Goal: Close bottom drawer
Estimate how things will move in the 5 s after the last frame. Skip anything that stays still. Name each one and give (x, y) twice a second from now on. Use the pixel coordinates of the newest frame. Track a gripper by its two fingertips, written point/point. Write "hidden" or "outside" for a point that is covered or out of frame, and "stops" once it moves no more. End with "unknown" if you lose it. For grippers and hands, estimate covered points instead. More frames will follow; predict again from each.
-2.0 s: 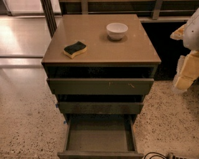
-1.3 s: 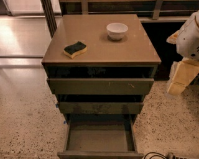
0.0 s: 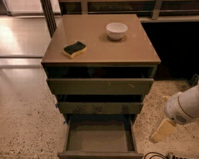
robot gripper with yellow fingers: (152, 141)/(163, 98) (148, 142)/(158, 101) (145, 147)/(152, 108) (141, 151)/(146, 117) (139, 144)/(142, 125) (136, 140)/(137, 134) (128, 148)/(128, 145) (123, 155)/(125, 151) (122, 157)/(124, 153) (121, 158)/(123, 155) outside

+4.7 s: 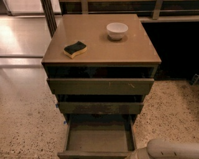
dark gray drawer: (100, 136) (100, 136) (100, 136) (100, 136) (100, 136) (100, 136) (100, 134) (100, 131) (100, 130) (100, 127) (100, 125)
robot gripper with yellow fingers: outside outside outside outside outside outside outside (109, 157)/(109, 155) (111, 153)/(111, 151) (112, 148)/(112, 146) (112, 146)/(113, 144)

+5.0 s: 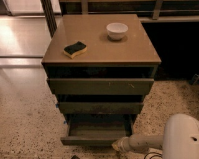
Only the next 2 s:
dark gray drawer: (100, 125) (100, 122) (100, 118) (100, 115) (100, 111)
robot gripper with yellow fingers: (112, 146)/(113, 144) (114, 140)/(115, 138) (116, 136)/(116, 134) (117, 131)/(117, 130) (118, 126)/(118, 124)

